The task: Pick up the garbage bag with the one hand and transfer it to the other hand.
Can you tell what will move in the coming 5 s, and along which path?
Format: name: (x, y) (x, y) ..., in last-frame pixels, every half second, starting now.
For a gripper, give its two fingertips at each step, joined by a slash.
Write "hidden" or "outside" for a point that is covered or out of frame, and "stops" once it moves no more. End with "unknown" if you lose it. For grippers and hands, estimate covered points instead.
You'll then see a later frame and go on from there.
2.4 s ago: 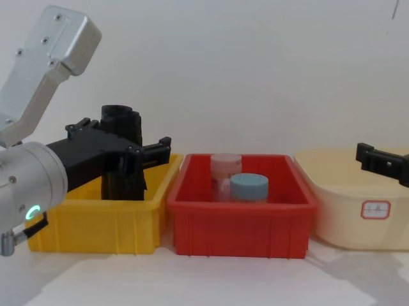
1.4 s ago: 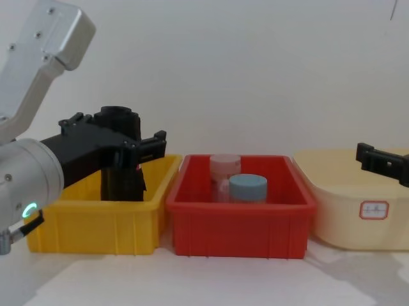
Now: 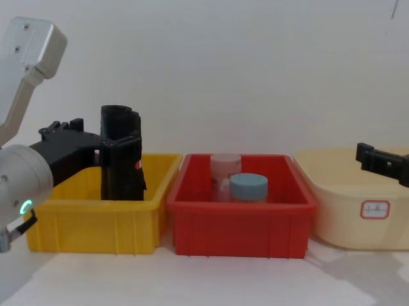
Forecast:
black garbage bag roll: (126, 170) (126, 170) (126, 170) (126, 170) (128, 158) (143, 121) (187, 77) (252, 62) (298, 80) (314, 78) (318, 77)
robot's left gripper: (86, 123)/(140, 136) (94, 128)/(145, 139) (108, 131)/(156, 140) (115, 127)/(151, 132) (125, 113)/(147, 117) (144, 77)/(162, 82) (196, 24)/(214, 31) (263, 16)/(282, 22) (309, 25)/(329, 30) (324, 22)/(345, 26) (329, 21)/(350, 24)
robot's right gripper: (358, 146)/outside (358, 146)/outside (358, 146)/outside (358, 146)/outside (358, 146)/outside (358, 146)/outside (358, 146)/outside (358, 146)/outside (358, 146)/outside (358, 145)/outside (337, 130)/(395, 122)

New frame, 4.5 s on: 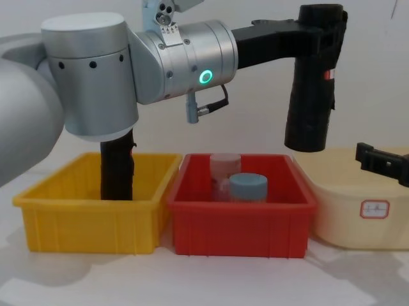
black garbage bag roll: (314, 78) (318, 77) (320, 76) (321, 76) (321, 76) (321, 76) (325, 72) (340, 71) (361, 73) hidden hidden
robot's left gripper: (324, 22)/(344, 26) (329, 21)/(350, 24) (330, 21)/(351, 24) (331, 20)/(352, 24) (330, 20)/(352, 24) (330, 20)/(352, 24) (331, 20)/(352, 23) (322, 19)/(364, 25) (315, 18)/(370, 26) stops
robot's right gripper: (358, 146)/outside (339, 132)/(398, 124) (310, 130)/(368, 123) (293, 136)/(350, 130) (284, 128)/(340, 123) (282, 127)/(333, 121) (295, 120)/(327, 116) (303, 110)/(335, 108) (327, 116)/(358, 113) (373, 120)/(404, 117) outside

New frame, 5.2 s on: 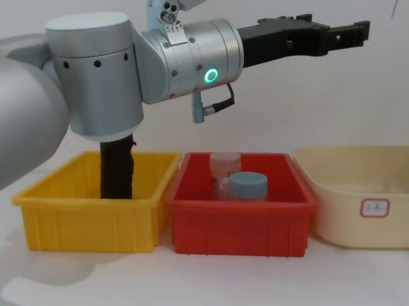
robot's left gripper: (315, 18)/(370, 26) (315, 18)/(370, 26) outside/(344, 7) outside outside/(228, 1) outside/(217, 12) outside/(213, 15) stops
robot's right gripper: outside outside outside (408, 106)/outside (353, 115)/(406, 94) (298, 141)/(347, 121) (255, 164)/(302, 147) (237, 169)/(284, 156) (225, 170)/(272, 157) (222, 175)/(268, 163) (219, 182)/(265, 169)

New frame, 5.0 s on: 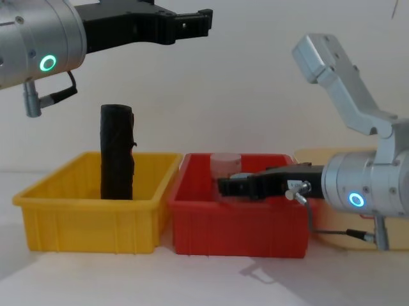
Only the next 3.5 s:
toothpick jar with blue lid: (248, 205) (247, 205) (250, 185) (267, 131) (318, 91) (370, 132) (394, 182) (400, 182)
robot's right gripper: (219, 182)/(265, 169) (225, 181)/(260, 172) (231, 162)/(261, 155) (248, 98)/(279, 94) (304, 57)/(336, 53) (359, 92)/(391, 83) (371, 114)/outside unknown

